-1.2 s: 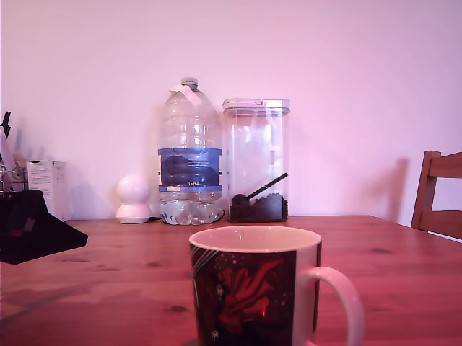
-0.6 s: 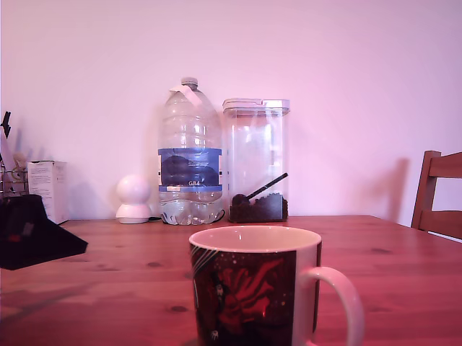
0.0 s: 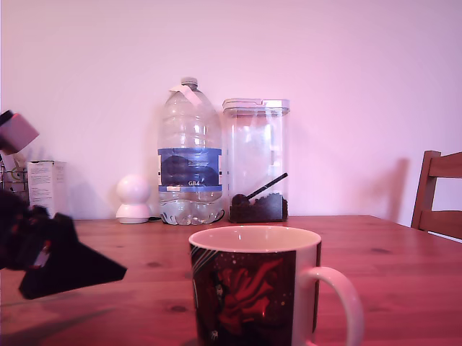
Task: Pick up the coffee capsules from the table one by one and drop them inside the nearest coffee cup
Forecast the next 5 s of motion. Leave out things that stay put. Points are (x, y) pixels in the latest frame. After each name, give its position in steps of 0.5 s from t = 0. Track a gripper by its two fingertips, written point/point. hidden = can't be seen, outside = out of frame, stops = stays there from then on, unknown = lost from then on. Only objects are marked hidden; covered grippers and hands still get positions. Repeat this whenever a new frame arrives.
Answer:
brown coffee capsule: hidden hidden hidden hidden hidden hidden hidden hidden (206, 225) (186, 167) (196, 154)
black robot gripper: (125, 273)/(121, 271) (131, 277)/(128, 274) (164, 272)/(161, 268) (196, 268)/(193, 262) (219, 272)/(215, 260) (228, 272)/(225, 261) (230, 270)/(227, 262) (227, 259)/(225, 253) (222, 233)/(219, 229) (203, 177)/(199, 177) (215, 167)/(211, 168)

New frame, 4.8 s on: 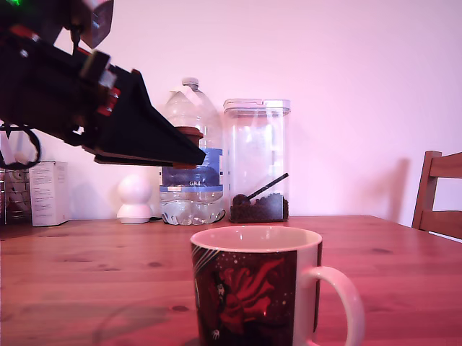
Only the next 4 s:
brown coffee capsule: (185, 147) (212, 164) (227, 146) (246, 148) (254, 194) (253, 228) hidden hidden hidden
black robot gripper: (204, 158)/(200, 159) (232, 180)/(227, 181) (247, 161)/(240, 164) (262, 165)/(255, 167) (266, 218)/(259, 217) (267, 253)/(257, 247) (275, 247)/(260, 245) (288, 220)/(275, 219) (257, 153)/(249, 153)

